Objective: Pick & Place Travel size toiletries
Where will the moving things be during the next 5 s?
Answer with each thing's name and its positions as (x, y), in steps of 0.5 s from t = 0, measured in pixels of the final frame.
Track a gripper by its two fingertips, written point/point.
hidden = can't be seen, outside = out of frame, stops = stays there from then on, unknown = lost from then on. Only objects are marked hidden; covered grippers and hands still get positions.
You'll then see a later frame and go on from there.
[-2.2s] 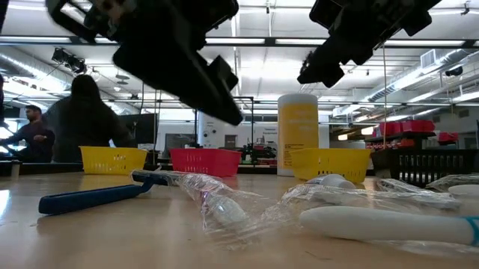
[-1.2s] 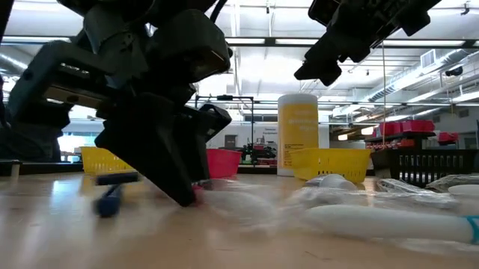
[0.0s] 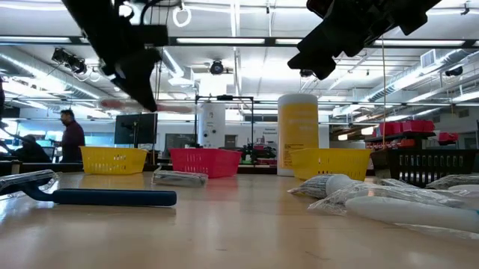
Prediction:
wrapped red and white toothbrush: (147, 107) (138, 129) (138, 144) (134, 149) stops
robot's left gripper: (153, 109)/(155, 110) (134, 131)/(136, 132) (135, 145)/(137, 146) (129, 148)/(133, 149) (139, 140)/(147, 140) (157, 99)/(163, 97) (159, 97)/(165, 96) (159, 97)/(165, 96) (167, 87)/(168, 81) (151, 69)/(148, 60) (158, 80)/(152, 71)
robot's right gripper: (299, 49)/(289, 66) (298, 48)/(289, 64) (298, 48)/(289, 64) (298, 48)/(288, 64) (298, 48)/(288, 64) (298, 48)/(288, 64) (298, 48)/(288, 64) (298, 48)/(288, 64) (298, 48)/(288, 64) (289, 31)/(280, 50) (283, 18)/(276, 40)

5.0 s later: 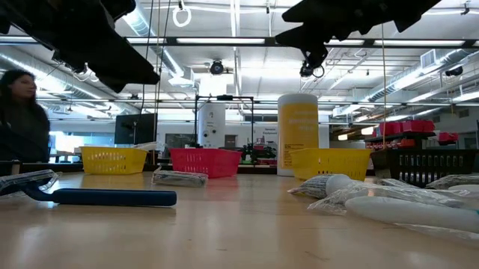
small white toothpaste tube: (323, 186) (323, 186) (323, 186) (323, 186) (323, 186) (323, 186) (324, 186) (331, 186) (345, 173) (288, 111) (271, 91)
robot's left gripper: (158, 80)/(152, 71) (158, 80)/(152, 70) (167, 76)/(161, 65) (197, 11)/(190, 1) (184, 49)/(179, 39) (184, 50)/(180, 39) (183, 50)/(180, 39) (183, 50)/(179, 39) (183, 50)/(179, 39) (185, 54)/(186, 41) (202, 44)/(207, 30)
robot's right gripper: (283, 18)/(276, 40) (284, 14)/(275, 35) (308, 19)/(282, 55) (297, 56)/(281, 81) (310, 100)/(299, 122) (313, 154)/(321, 172) (311, 176)/(324, 192) (306, 183)/(314, 193) (305, 186)/(305, 186) (252, 93)/(252, 93) (233, 32)/(233, 32)

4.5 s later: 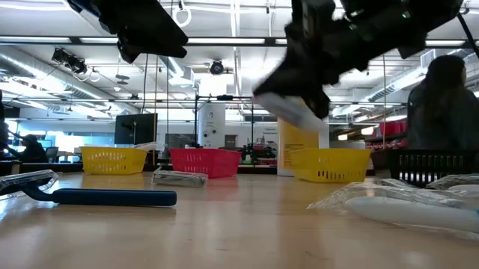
small white toothpaste tube: (288, 111) (271, 91) (255, 71) (245, 60) (244, 62) (236, 77) (219, 105) (212, 135) (207, 153) (204, 164) hidden
robot's left gripper: (185, 54)/(186, 41) (202, 44)/(207, 30) (220, 41)/(225, 28) (229, 46)/(232, 38) (231, 39)/(232, 38) (224, 57)/(224, 57) (217, 92)/(217, 92) (213, 138)/(213, 138) (210, 141)/(211, 144) (206, 133)/(209, 139) (214, 78)/(216, 73)
robot's right gripper: (252, 93)/(252, 93) (233, 32)/(233, 32) (233, 34)/(233, 34) (229, 31)/(229, 31) (229, 32)/(229, 32) (235, 50)/(238, 57) (255, 67)/(262, 77) (259, 76)/(265, 86) (260, 77)/(265, 87) (260, 77)/(265, 88) (268, 84)/(270, 95)

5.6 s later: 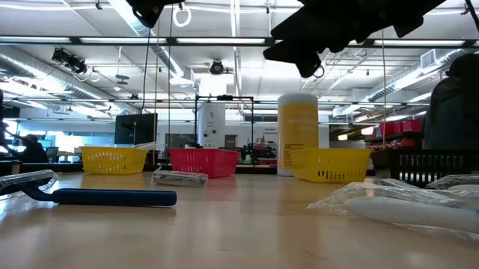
blue disposable razor: (86, 194) (86, 194) (86, 194) (86, 194) (86, 194) (86, 194) (86, 194) (87, 193) (92, 192) (119, 183) (174, 160)
robot's left gripper: outside (177, 2)/(177, 2) (182, 7)/(182, 6) (185, 19)/(182, 8) (183, 25)/(179, 13) (177, 65)/(171, 47) (132, 156)/(113, 144) (129, 188)/(105, 191) (111, 203)/(86, 208) (108, 205)/(101, 207) (197, 159)/(196, 160)
robot's right gripper: (273, 35)/(265, 55) (284, 38)/(282, 41) (274, 46)/(274, 46) (305, 84)/(300, 91) (405, 131)/(371, 140) (377, 112)/(348, 121) (365, 93)/(333, 106) (352, 92)/(326, 104) (352, 92)/(325, 104) (322, 85)/(297, 100) (274, 130)/(262, 137)

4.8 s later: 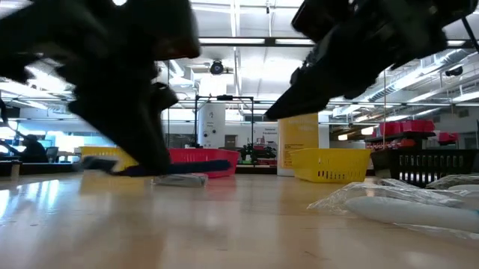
blue disposable razor: (153, 167) (207, 148) (222, 140) (224, 139) (224, 139) (234, 153) (283, 132) (331, 150) (328, 166) stops
robot's left gripper: (164, 174)/(160, 175) (222, 151)/(222, 151) (238, 140)/(238, 141) (240, 138)/(240, 139) (240, 138)/(240, 139) (242, 133)/(245, 135) (239, 82)/(243, 81) (233, 66)/(237, 63) (232, 68)/(236, 65) (224, 69)/(225, 63) (217, 40)/(215, 28)
robot's right gripper: (279, 107)/(267, 118) (266, 137)/(255, 141) (259, 134)/(253, 137) (257, 135)/(254, 137) (256, 136)/(255, 137) (266, 152)/(265, 153) (309, 116)/(310, 116) (341, 145)/(343, 144) (332, 148)/(339, 148) (284, 86)/(284, 97) (277, 70)/(273, 88)

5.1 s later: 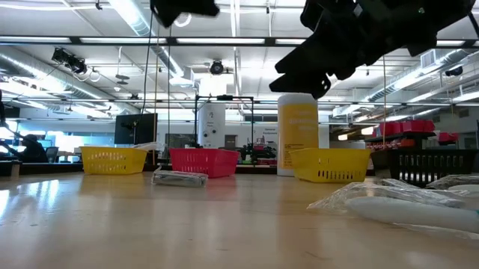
small plastic-wrapped gray packet: (180, 178) (180, 178) (180, 178) (180, 178) (180, 178) (180, 178) (185, 177) (187, 177) (200, 161) (222, 135) (276, 105)
robot's left gripper: (217, 15)/(215, 1) (211, 44)/(209, 33) (207, 9)/outside (176, 23)/(169, 15) (183, 59)/(178, 54) (183, 27)/(178, 20) (182, 17)/(179, 11) outside (188, 3)/outside outside outside
robot's right gripper: (275, 71)/(269, 89) (266, 96)/(262, 111) (242, 86)/(241, 101) (205, 111)/(211, 121) (199, 137)/(208, 143) (176, 169)/(188, 169) (187, 189)/(193, 188) (192, 190)/(193, 189) (192, 190)/(193, 189) (208, 155)/(209, 155) (283, 106)/(283, 106)

